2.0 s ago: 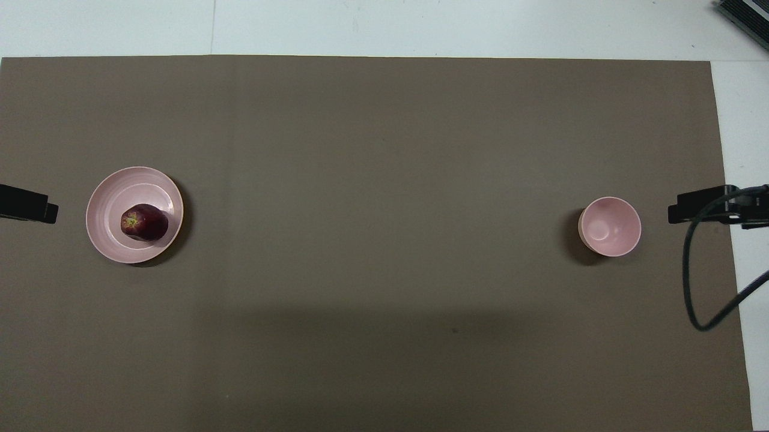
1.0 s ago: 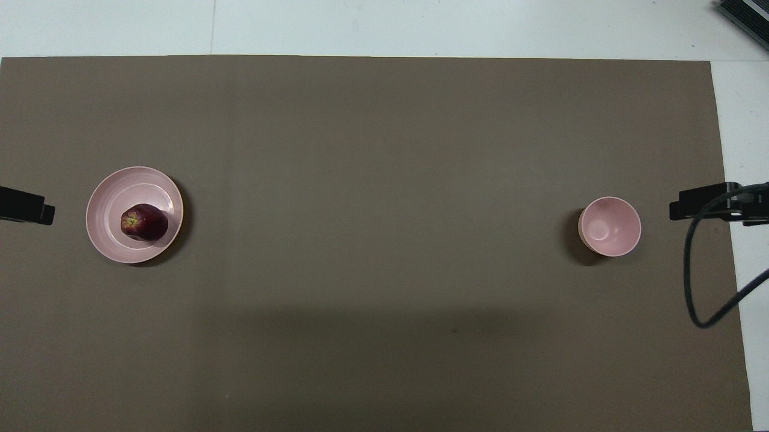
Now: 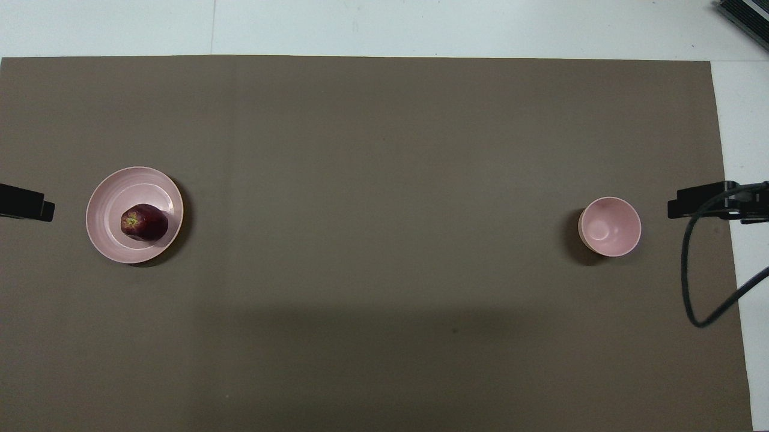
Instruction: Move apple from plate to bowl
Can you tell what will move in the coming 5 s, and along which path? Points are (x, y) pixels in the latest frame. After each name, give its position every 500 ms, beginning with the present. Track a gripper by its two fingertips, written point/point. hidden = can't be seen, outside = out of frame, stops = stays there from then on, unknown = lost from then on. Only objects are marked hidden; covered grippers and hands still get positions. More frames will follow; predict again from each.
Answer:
dark red apple: (144, 222) (144, 222) (144, 222) (144, 222) (144, 222) (144, 222) (142, 223) (138, 225) (141, 226) (135, 214) (168, 195)
robot's left gripper: (44, 206)/outside (47, 199)/outside (67, 194)/(2, 189) (119, 194)/(65, 190) (149, 199)/(102, 197) (168, 205)/(124, 204) (165, 211)/(122, 211) (153, 216)/(110, 218) (153, 223)/(122, 224) (146, 217)/(115, 216) (179, 190)/(147, 186)
robot's right gripper: (742, 216)/(674, 210) (741, 216)/(673, 210) (733, 218)/(665, 212) (707, 209)/(642, 206) (658, 202)/(599, 200) (598, 199)/(545, 196) (576, 207)/(526, 201) (547, 218)/(499, 207) (541, 223)/(494, 210) (525, 227)/(483, 207) (505, 219)/(472, 180)

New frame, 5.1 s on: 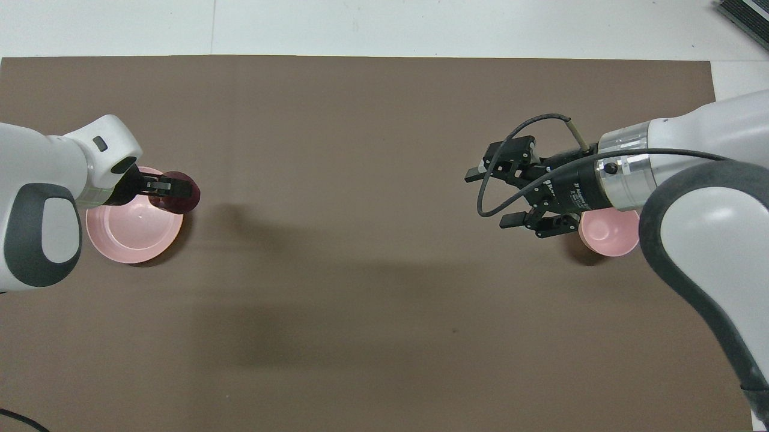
dark red apple: (174, 192) (208, 185) (321, 183) (350, 176) (382, 157) (390, 155) (405, 165) (418, 173) (419, 172) (429, 169) (498, 193)
robot's left gripper: (188, 187)/(156, 184) (262, 173)/(234, 172) (328, 175)/(303, 177) (365, 169)/(339, 170) (389, 146)/(360, 148) (403, 151)/(374, 154) (421, 162)/(391, 166) (424, 164)/(395, 168) (427, 164)/(393, 168) (429, 163)/(386, 168) (420, 154)/(377, 158)
robot's right gripper: (501, 220)/(470, 177) (469, 211)/(454, 151) (437, 198)/(432, 137) (428, 194)/(426, 136) (414, 202)/(411, 144) (419, 199)/(415, 141) (424, 196)/(419, 137) (412, 197)/(407, 150) (413, 196)/(408, 150) (428, 195)/(421, 152) (483, 210)/(466, 176)

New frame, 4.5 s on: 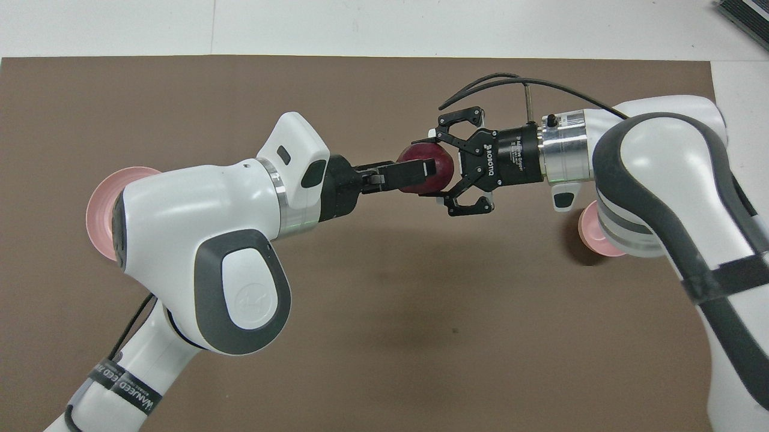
dark red apple: (425, 168) (495, 192) (561, 215) (588, 219) (617, 224) (615, 228) (610, 228) stops
robot's left gripper: (429, 163)/(387, 169) (422, 155)/(378, 159) (383, 153)/(340, 153) (323, 183)/(277, 174) (272, 192)/(221, 178) (250, 200)/(198, 186) (203, 181)/(145, 169) (126, 179)/(59, 173) (89, 199)/(16, 193) (59, 207)/outside (59, 208)/outside
robot's right gripper: (427, 194)/(420, 150) (478, 209)/(462, 174) (569, 219)/(539, 201) (632, 220)/(597, 215) (632, 219)/(598, 216) (628, 223)/(595, 220) (636, 217)/(591, 213) (664, 199)/(613, 195) (722, 204)/(657, 195) outside/(711, 197) (742, 222)/(668, 212)

